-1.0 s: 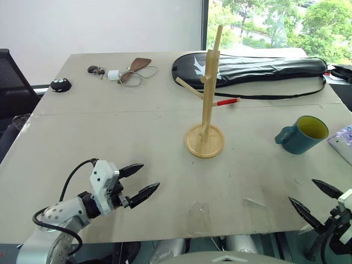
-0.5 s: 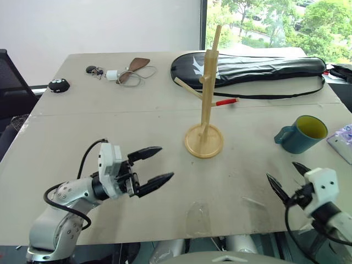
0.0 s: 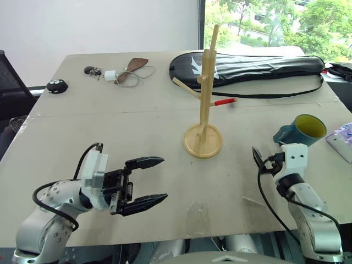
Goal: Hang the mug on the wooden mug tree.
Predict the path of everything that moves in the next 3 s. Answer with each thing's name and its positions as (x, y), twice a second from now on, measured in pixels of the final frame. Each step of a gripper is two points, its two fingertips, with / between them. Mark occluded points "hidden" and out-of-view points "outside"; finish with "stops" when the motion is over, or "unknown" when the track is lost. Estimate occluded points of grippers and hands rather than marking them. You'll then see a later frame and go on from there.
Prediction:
teal mug with yellow-green interior: (302, 134) (302, 134) (299, 126) (289, 109) (265, 106) (242, 103) (234, 104)
wooden mug tree: (206, 102) (206, 102) (206, 102) (207, 102) (210, 101) (213, 101) (217, 102)
left gripper: (164, 160)/(168, 194) (169, 155)/(177, 193) (168, 152)/(178, 189) (159, 147)/(173, 180) (147, 148)/(160, 181) (135, 150)/(147, 182) (131, 152)/(144, 184)
right gripper: (252, 146)/(279, 141) (253, 137)/(279, 133) (264, 133)/(278, 131) (260, 125)/(268, 121) (244, 130)/(253, 117) (228, 134)/(239, 114) (226, 137)/(239, 112)

